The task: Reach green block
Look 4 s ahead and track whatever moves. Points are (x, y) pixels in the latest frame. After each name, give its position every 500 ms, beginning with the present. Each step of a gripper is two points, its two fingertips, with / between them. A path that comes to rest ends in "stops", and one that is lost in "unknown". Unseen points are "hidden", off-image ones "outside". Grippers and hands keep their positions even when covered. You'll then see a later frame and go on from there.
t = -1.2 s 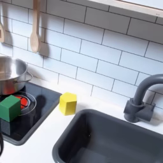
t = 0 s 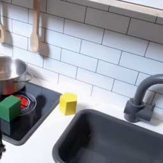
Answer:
black robot gripper: outside outside (4, 122)/(0, 115) (6, 115)/(0, 108) (8, 108)/(0, 102) (10, 107)/(0, 101) (14, 111)/(0, 105) (16, 116)/(0, 110) (16, 119)/(0, 113)

